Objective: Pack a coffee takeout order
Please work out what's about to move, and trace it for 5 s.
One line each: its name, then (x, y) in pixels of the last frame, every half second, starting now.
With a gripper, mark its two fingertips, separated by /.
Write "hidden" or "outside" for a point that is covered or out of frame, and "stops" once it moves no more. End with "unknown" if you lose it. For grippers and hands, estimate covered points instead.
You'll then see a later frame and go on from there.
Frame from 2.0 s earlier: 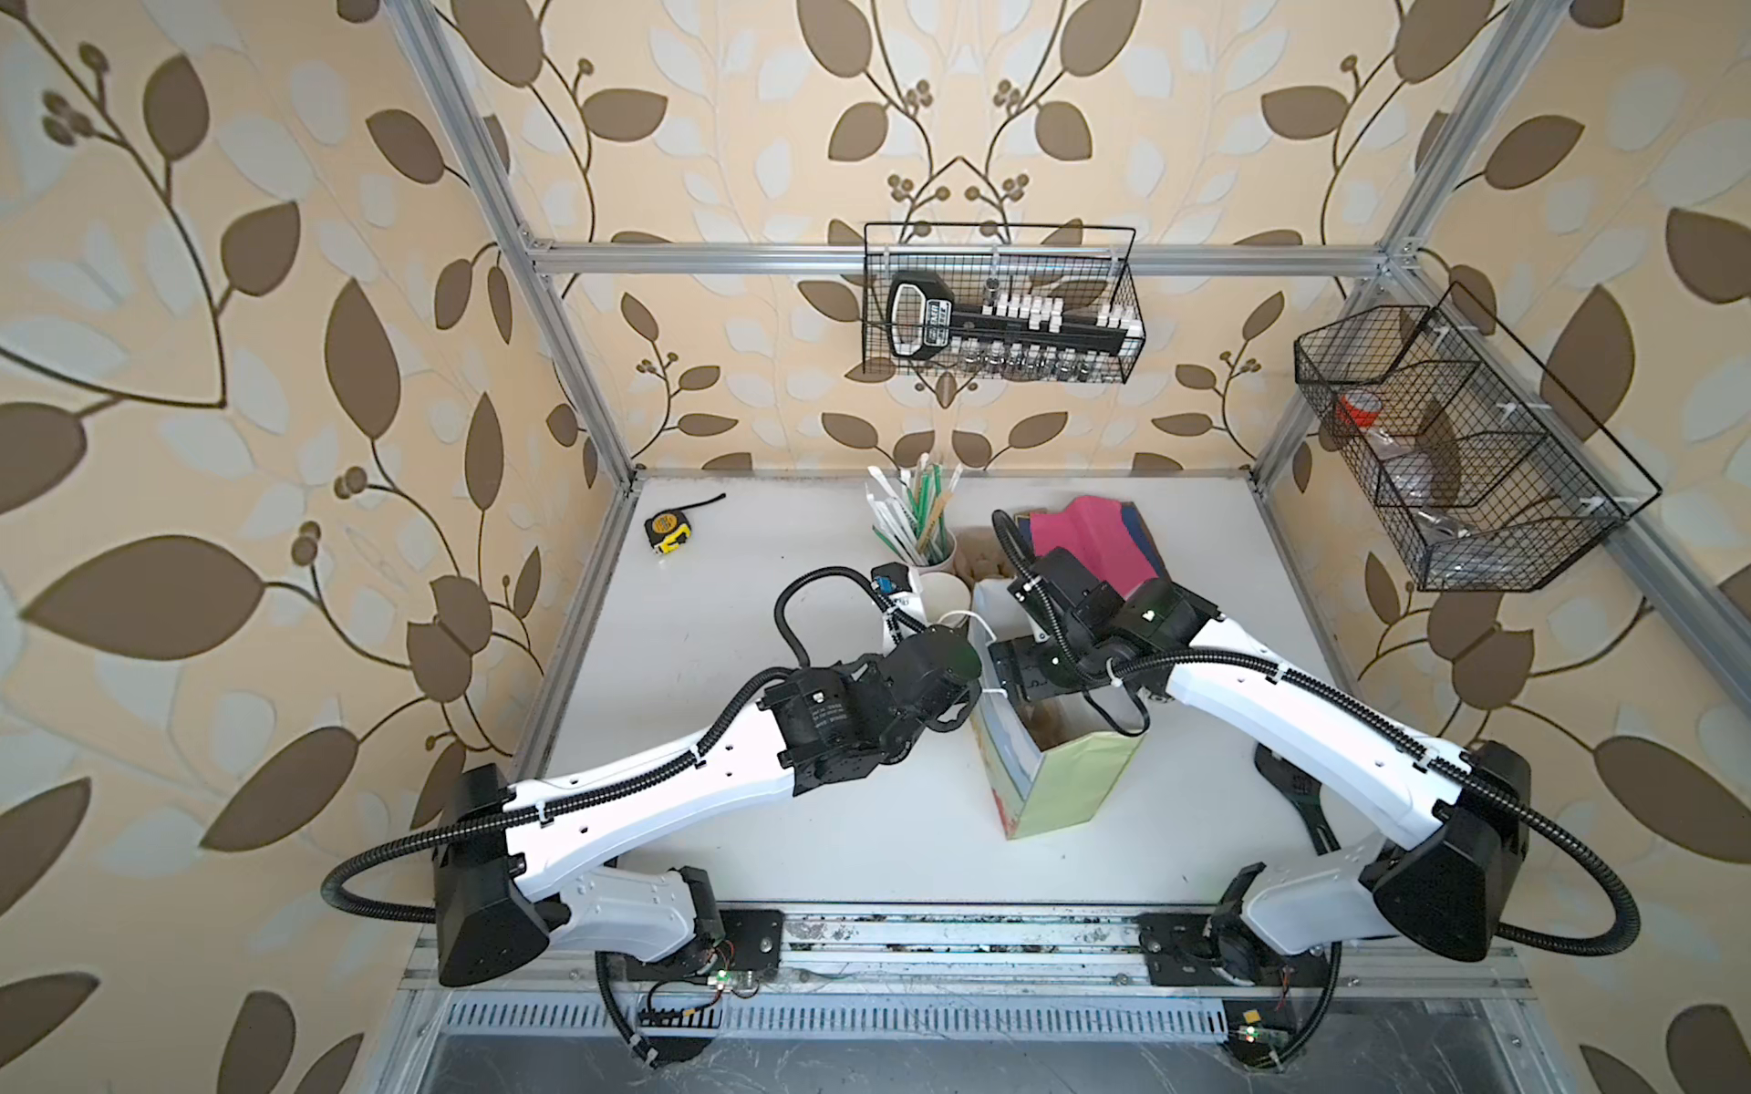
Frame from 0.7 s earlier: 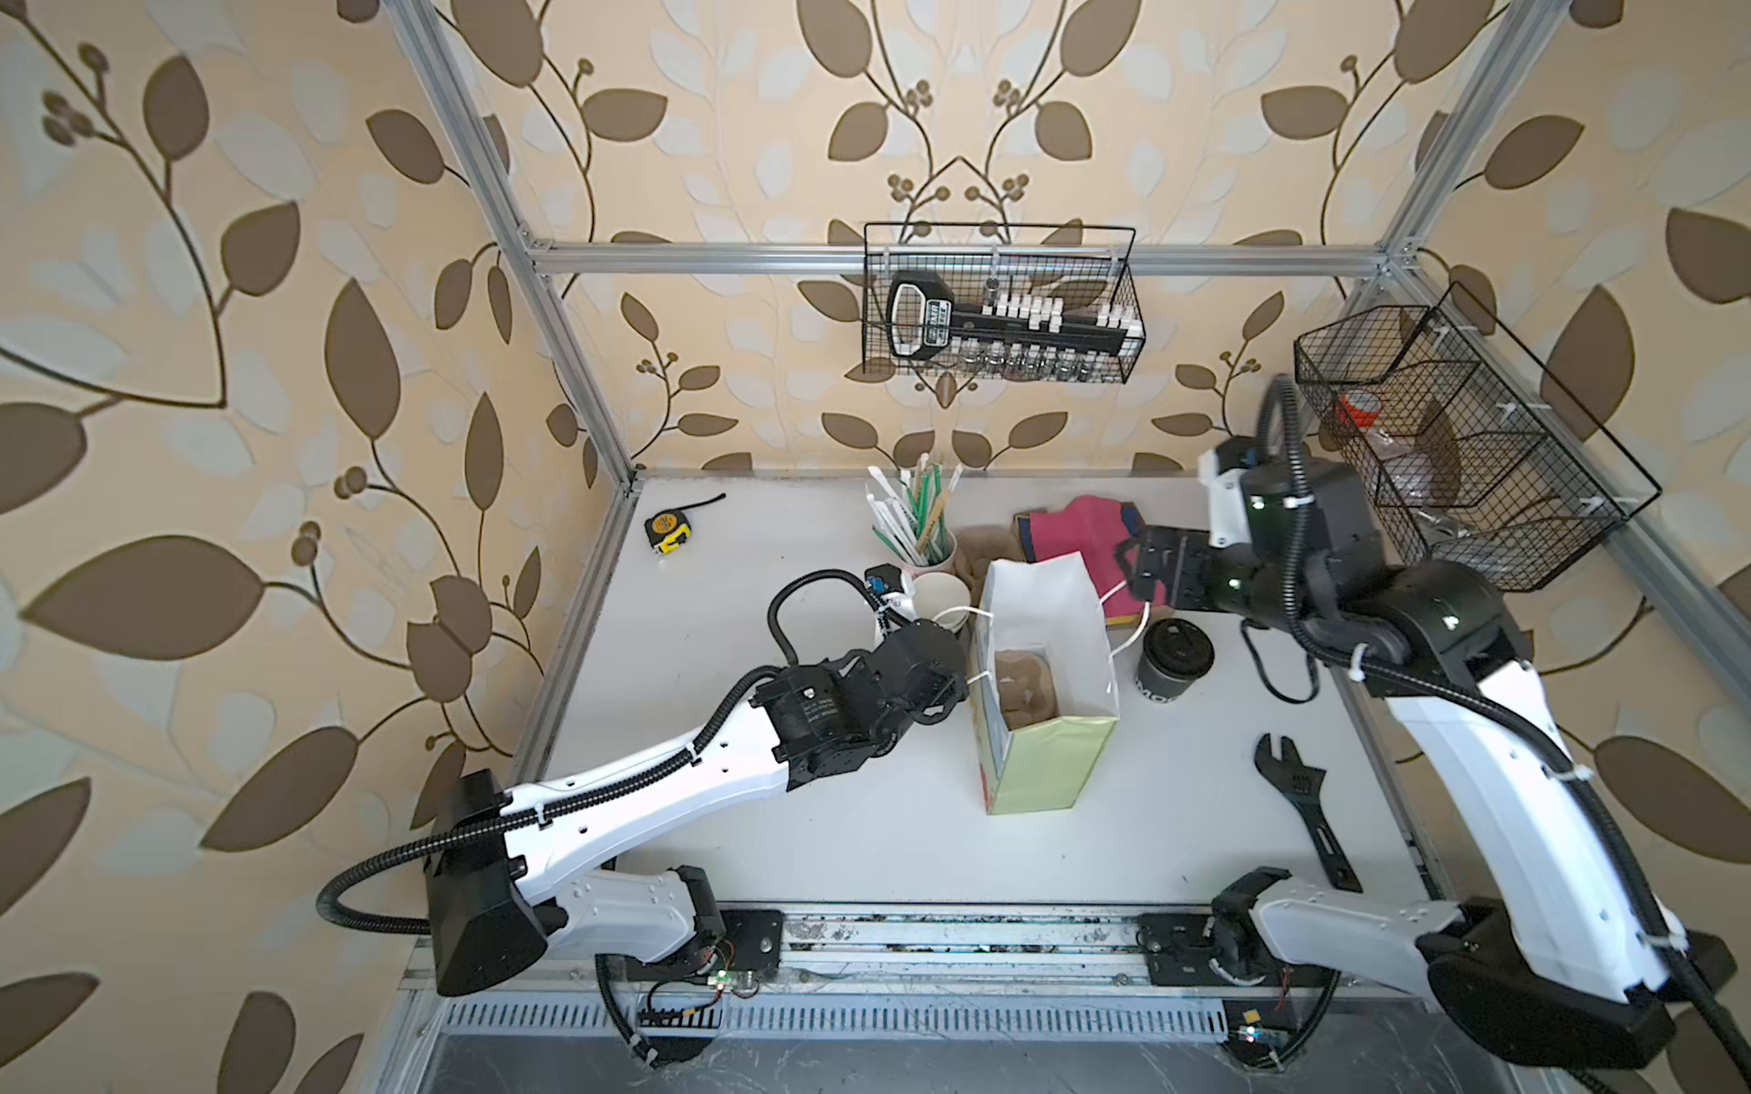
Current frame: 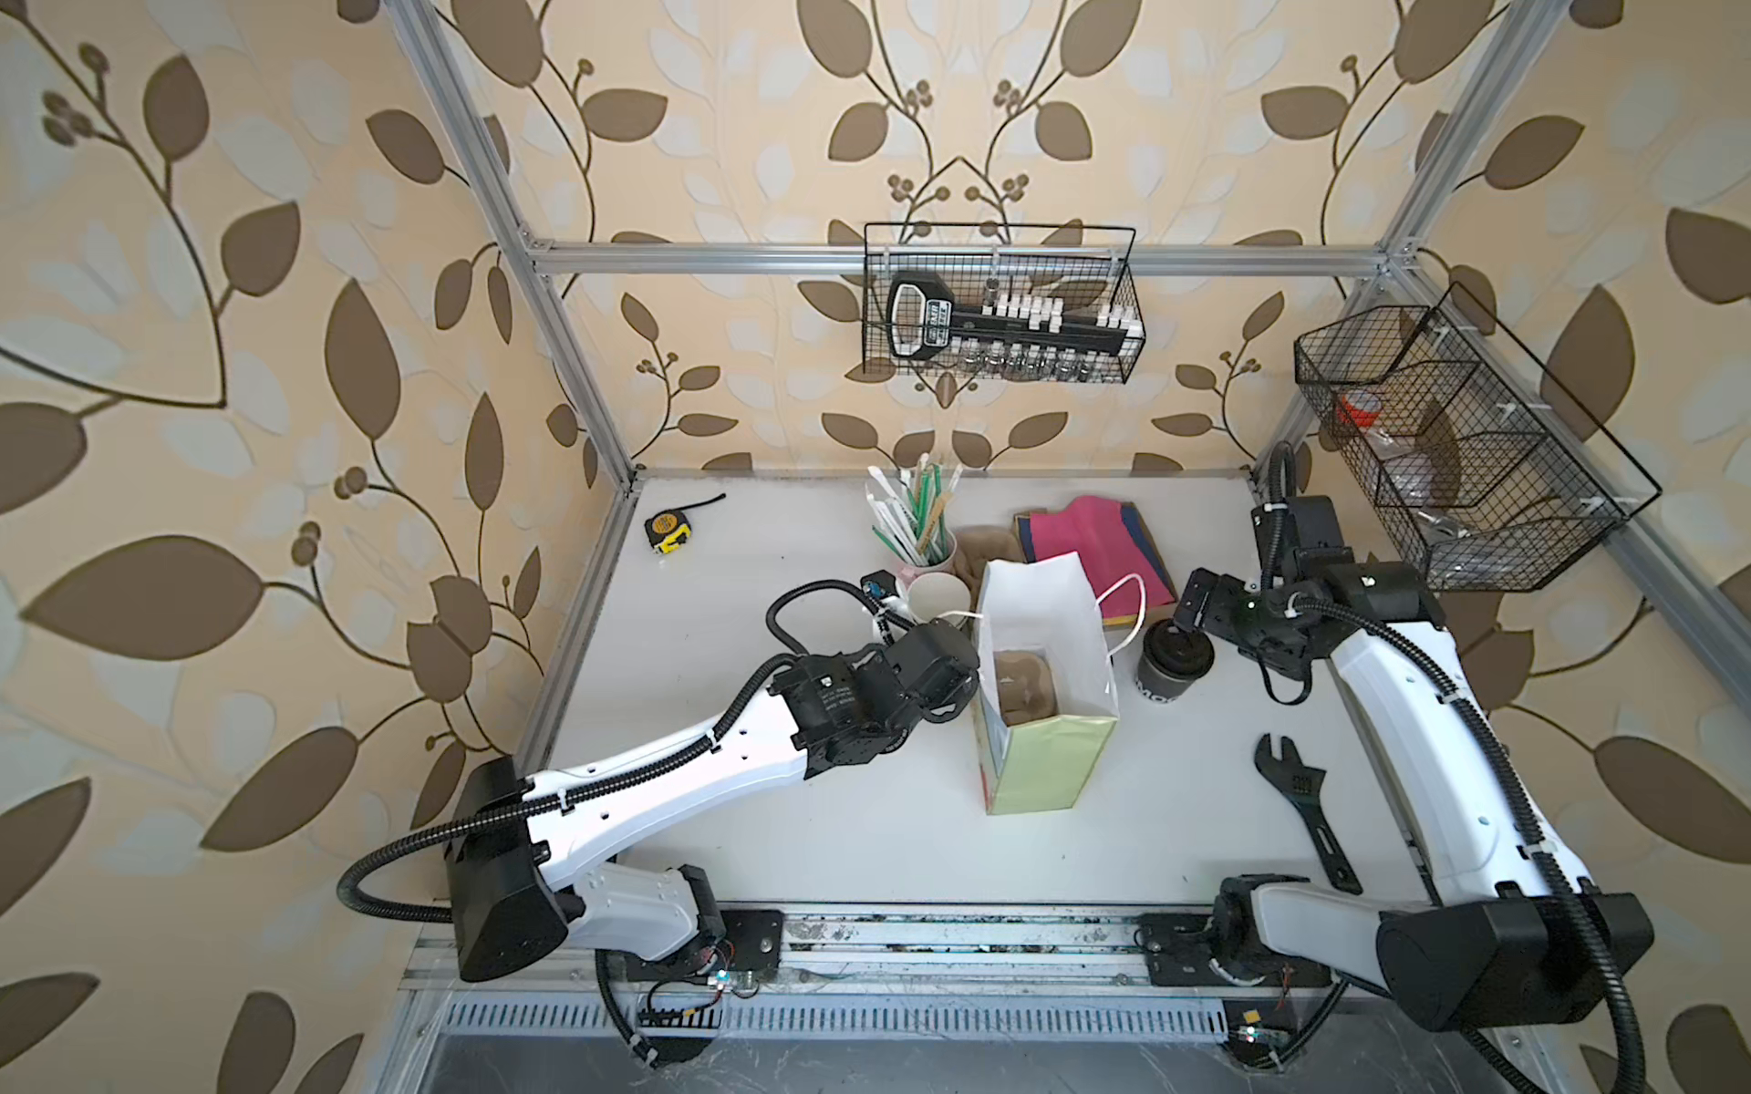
green and white paper bag: (1042, 686) (1044, 688) (1045, 689) (1045, 689) (1004, 685) (1033, 688) stops
robot's left gripper: (935, 656)/(936, 656) (923, 660)/(946, 653) (905, 656)/(956, 642) (864, 653)/(942, 640) (799, 688)/(878, 691) (853, 645)/(931, 652) (830, 618)/(911, 626) (744, 673)/(826, 675) (738, 688)/(817, 688) stops
robot's right gripper: (1178, 613)/(1255, 650) (1171, 614)/(1245, 648) (1167, 627)/(1238, 658) (1157, 625)/(1227, 654) (1157, 626)/(1226, 654) (1156, 625)/(1224, 653) (1158, 628)/(1228, 656) (1160, 635)/(1227, 660) (1157, 642)/(1218, 662) stops

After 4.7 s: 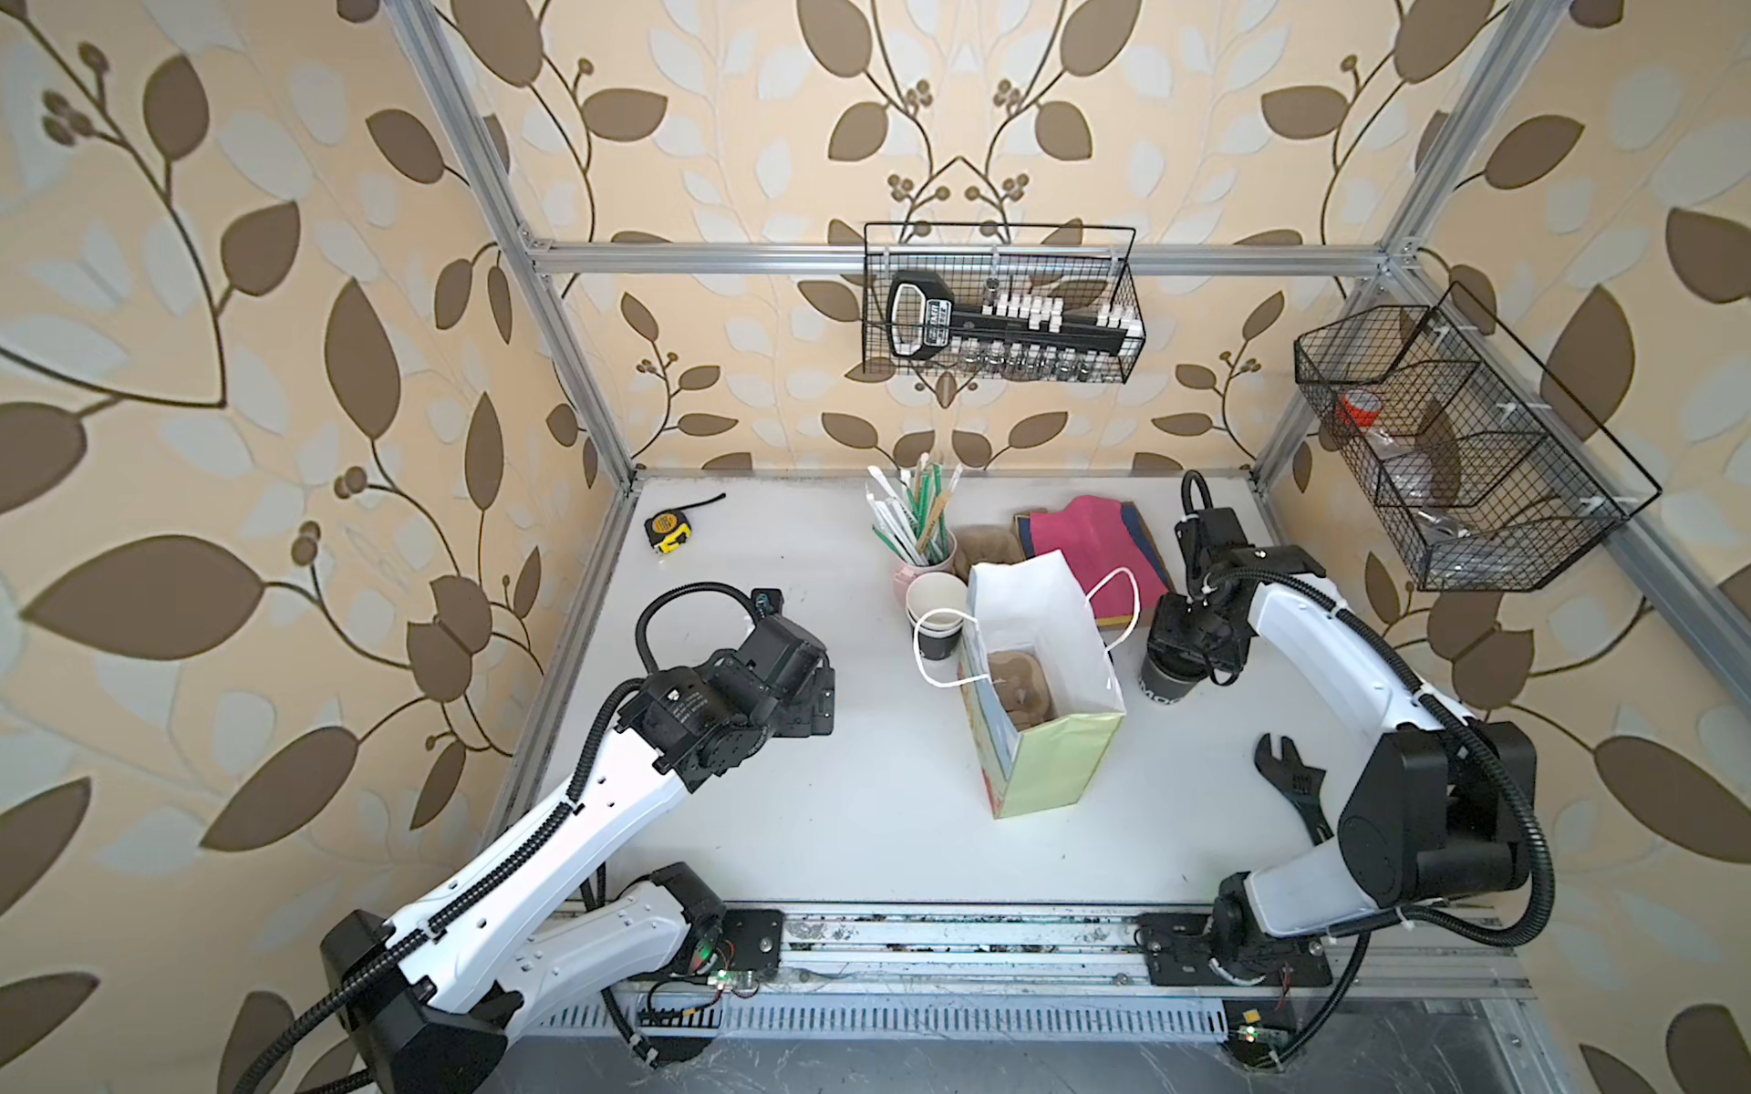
black lidded coffee cup: (1174, 659) (1198, 635) (1223, 610) (1217, 586) (1104, 573) (1068, 614) (1051, 655) (1043, 669) (1044, 677) stops
robot's right gripper: (1157, 645)/(1206, 660) (1188, 639)/(1237, 656) (1224, 624)/(1277, 642) (1234, 591)/(1286, 599) (1096, 584)/(1152, 574) (1056, 632)/(1111, 617) (1039, 658)/(1088, 642) (1028, 668)/(1074, 650) (1032, 687)/(1077, 668) stops

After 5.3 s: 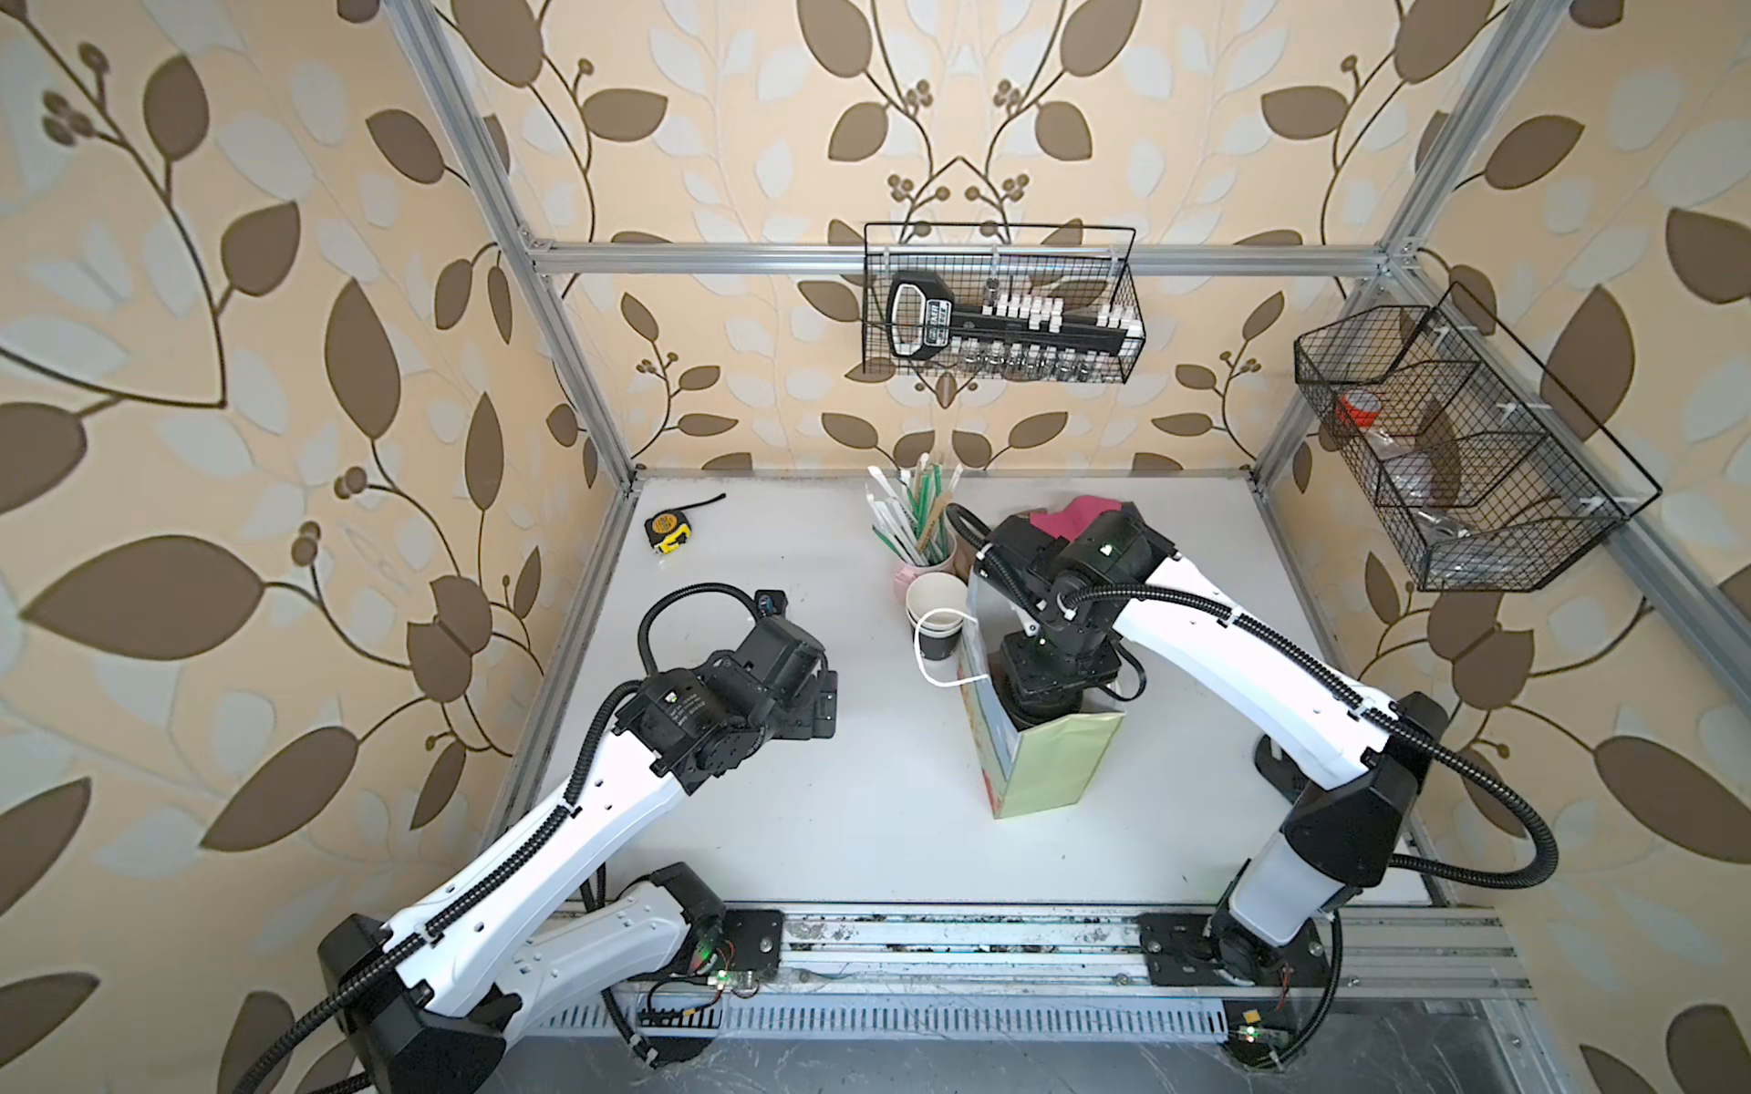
black lidded coffee cup: (1037, 686) (1035, 693) (1034, 697) (1034, 705) (1039, 715) stops
robot's right gripper: (1021, 699)/(1068, 686) (1018, 713)/(1065, 701) (1017, 719)/(1065, 710) (1023, 730)/(1070, 722) stops

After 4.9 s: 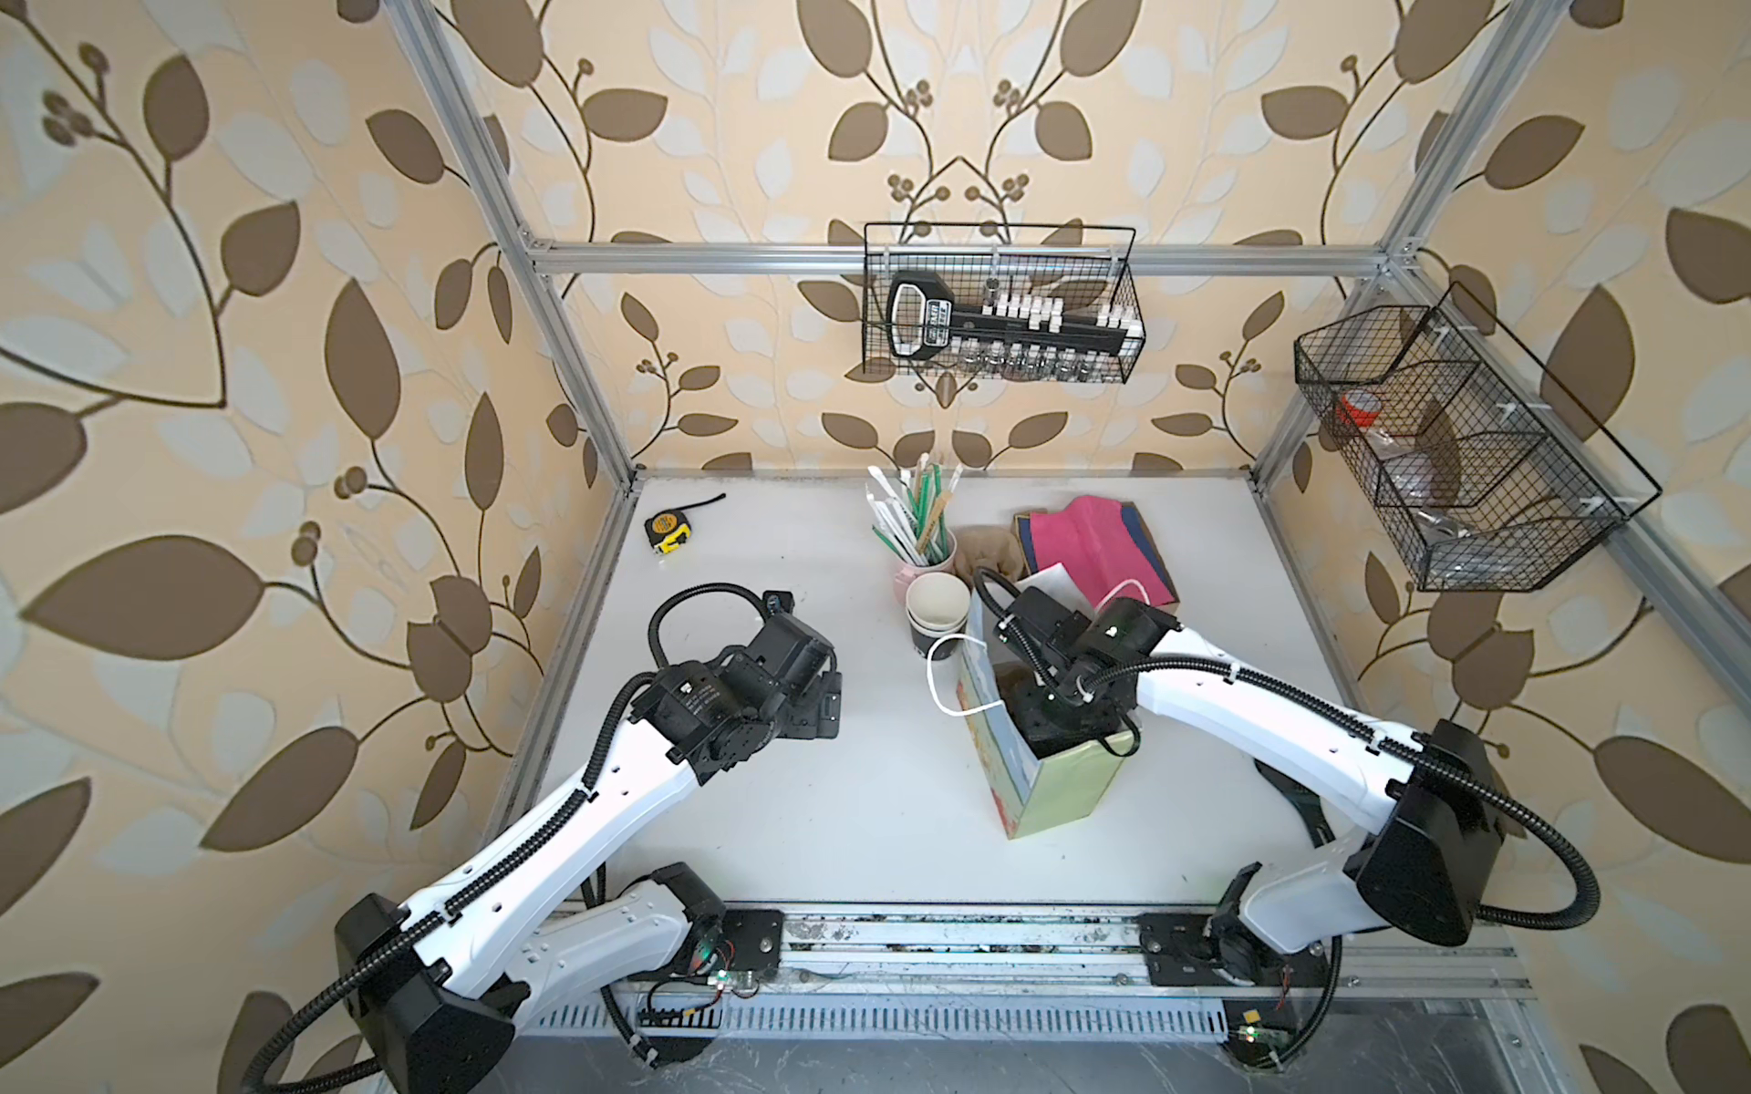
robot's right gripper: (1023, 736)/(1068, 730) (1023, 734)/(1067, 728) (1024, 735)/(1069, 728) (1035, 734)/(1080, 725) (1027, 731)/(1088, 719) (1017, 723)/(1094, 708) (1018, 710)/(1097, 695) (1014, 708)/(1093, 689) (1000, 688)/(1081, 665) (995, 636)/(1073, 620) (937, 569)/(993, 557)

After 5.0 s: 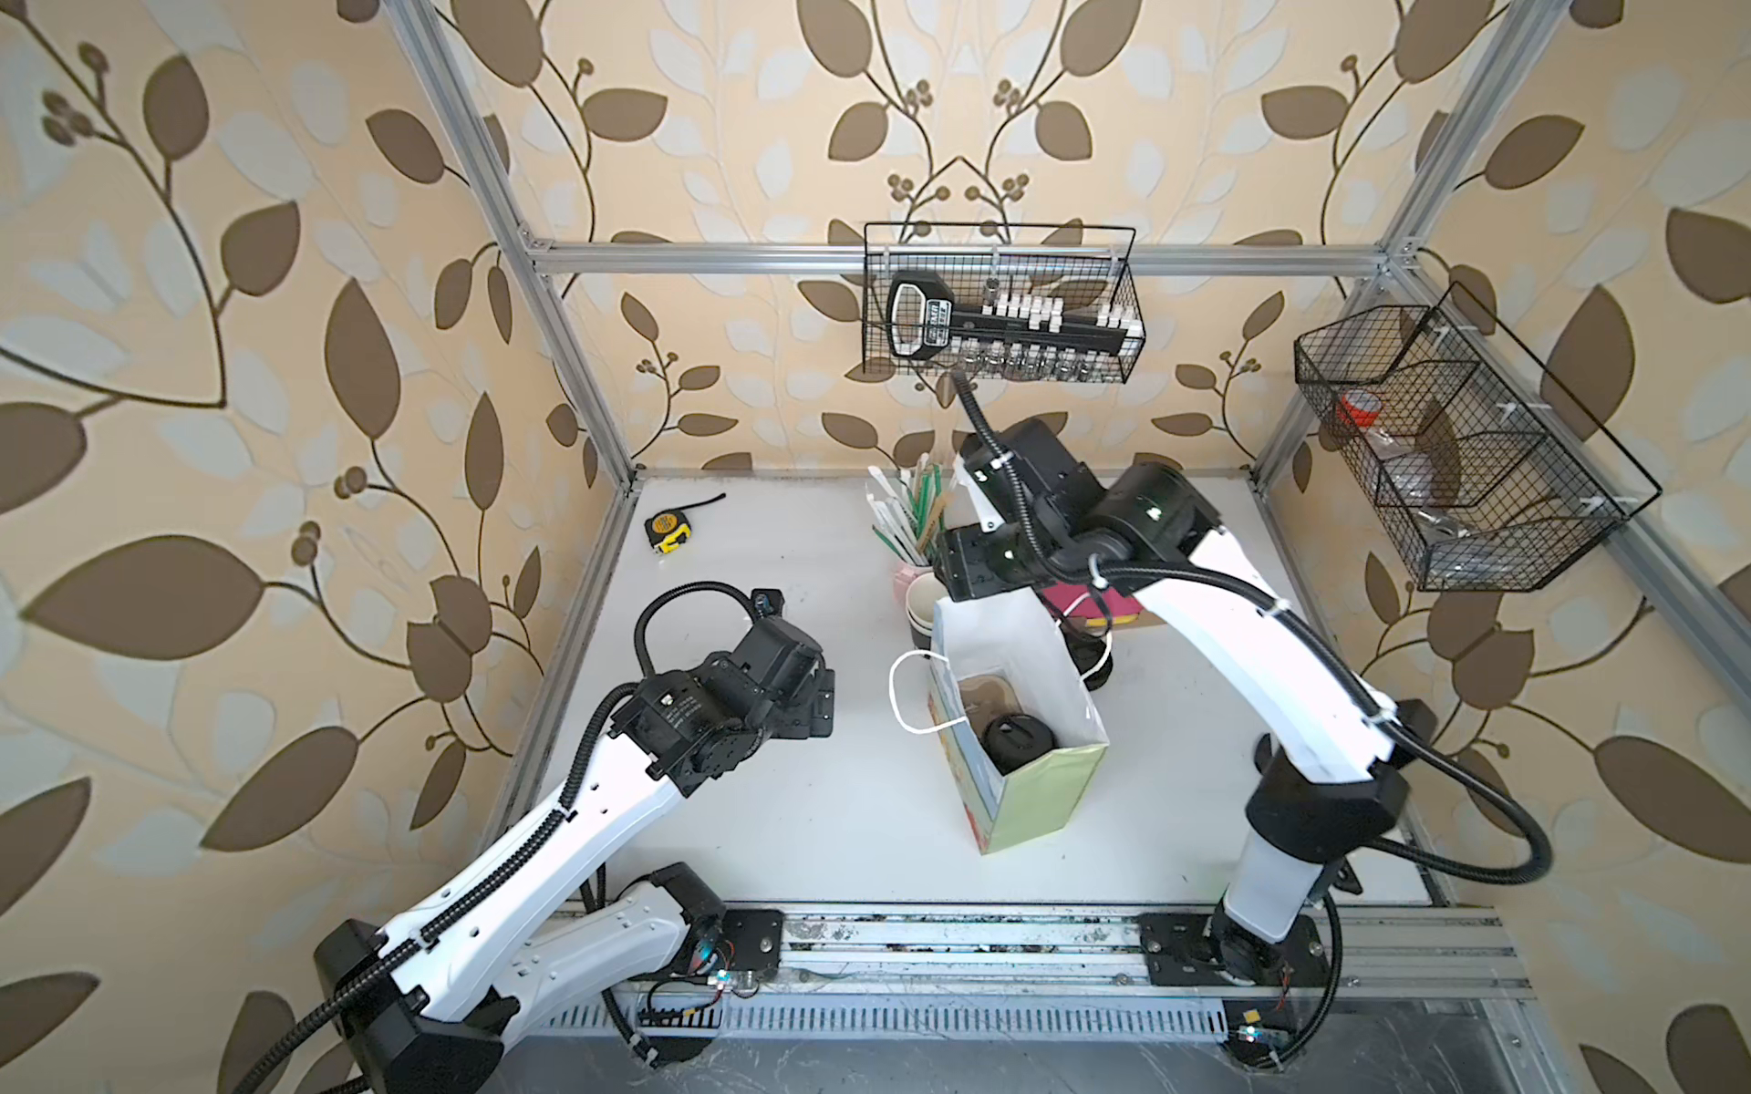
brown paper-wrapped straw: (936, 514) (936, 514) (936, 514) (936, 514) (936, 514) (936, 514) (934, 515) (928, 519) (938, 525) (979, 568) (1020, 610)
robot's right gripper: (937, 569)/(993, 557) (921, 525)/(959, 515) (933, 502)/(966, 495) (921, 510)/(945, 503) (920, 503)/(943, 497) (919, 506)/(930, 503) (925, 504)/(927, 503) (932, 497)/(934, 496) (944, 467)/(946, 466) (1005, 473)/(1008, 472) (1045, 584)/(1048, 583)

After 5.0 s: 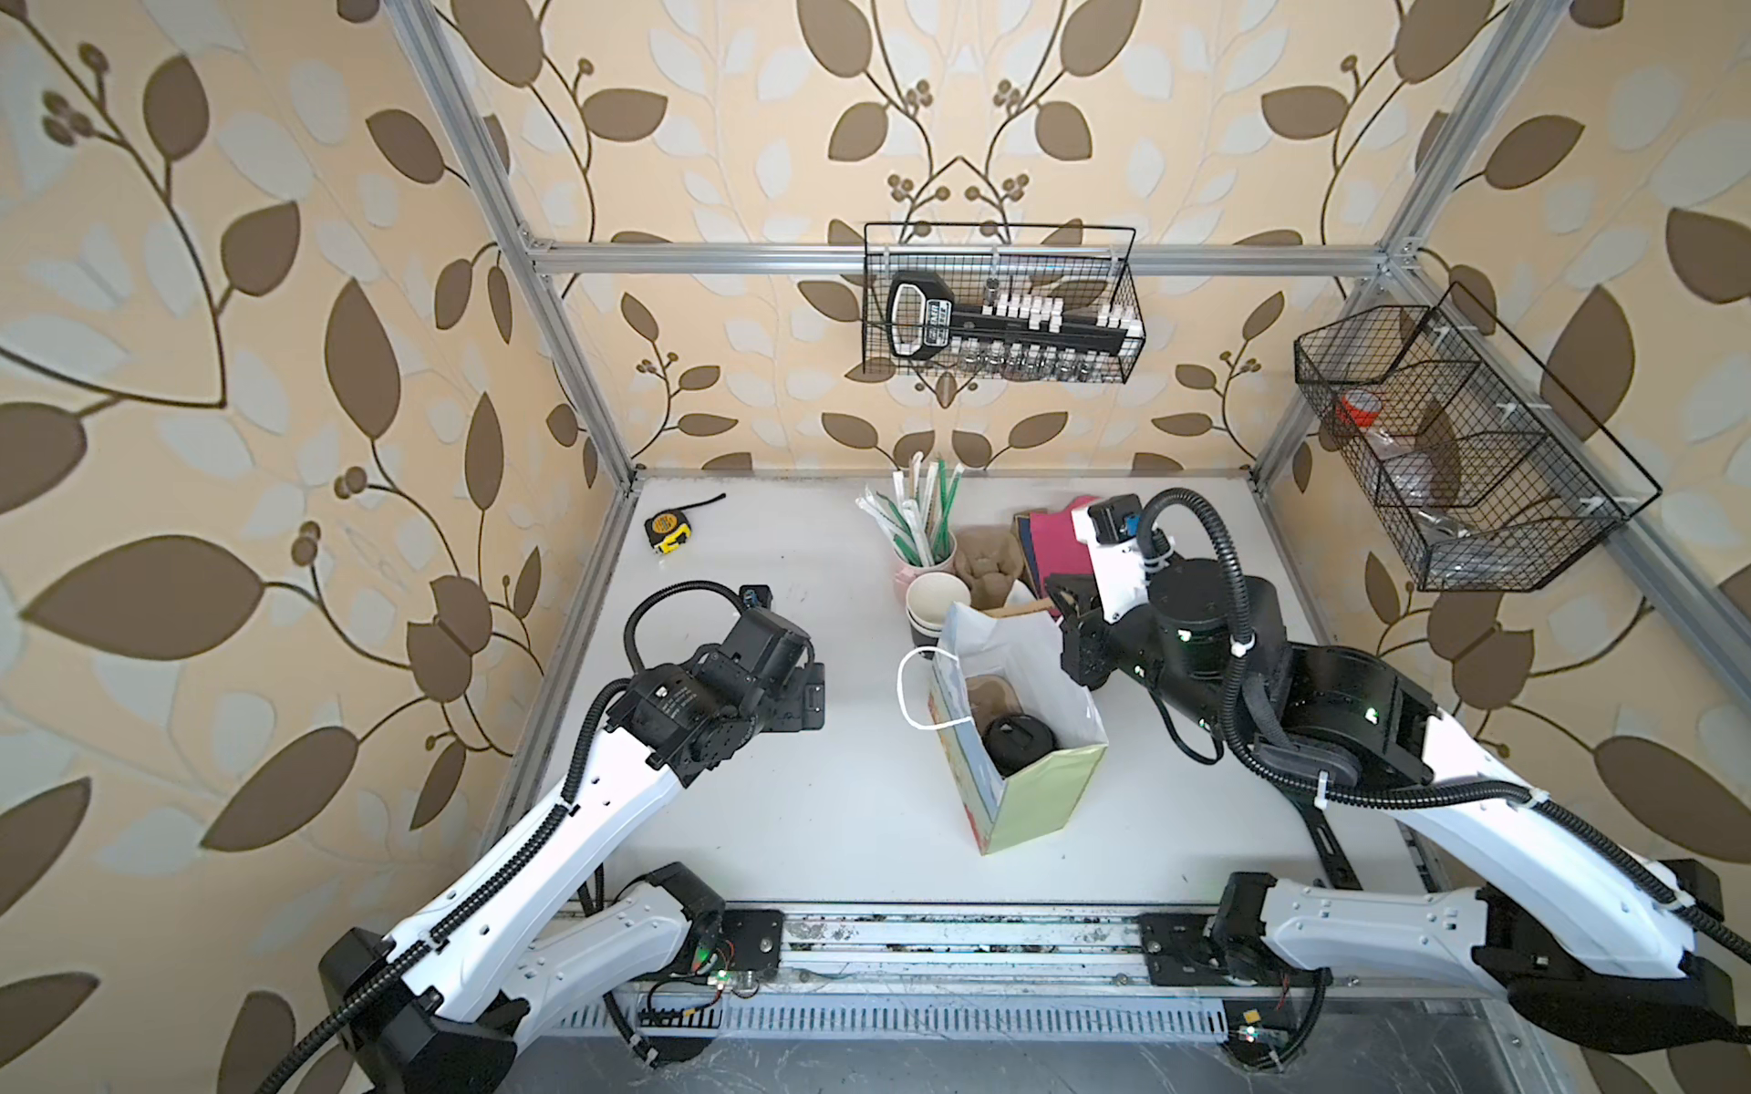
green and white paper bag: (1018, 730) (1028, 750) (1037, 765) (1035, 768) (1031, 755) (1023, 734) (1018, 721) stops
black lidded coffee cup: (1018, 744) (1027, 771) (1034, 793) (1034, 793) (1031, 777) (1025, 756) (1019, 743) stops
brown cardboard cup carrier: (999, 719) (1006, 741) (1012, 758) (1012, 758) (1011, 746) (1005, 728) (1002, 716) stops
brown paper-wrapped straw: (1020, 610) (1045, 619) (1062, 645) (1025, 696) (994, 691) (977, 671) (970, 648) stops
robot's right gripper: (1045, 584)/(1048, 583) (1070, 580)/(1074, 578) (1107, 624)/(1110, 622) (1018, 659)/(1021, 657) (992, 645)/(995, 644) (974, 628)/(976, 627) (962, 610)/(988, 599) (1002, 543)/(1067, 523) (1112, 508)/(1191, 524) (1089, 535)/(1157, 552) (1070, 536)/(1127, 545)

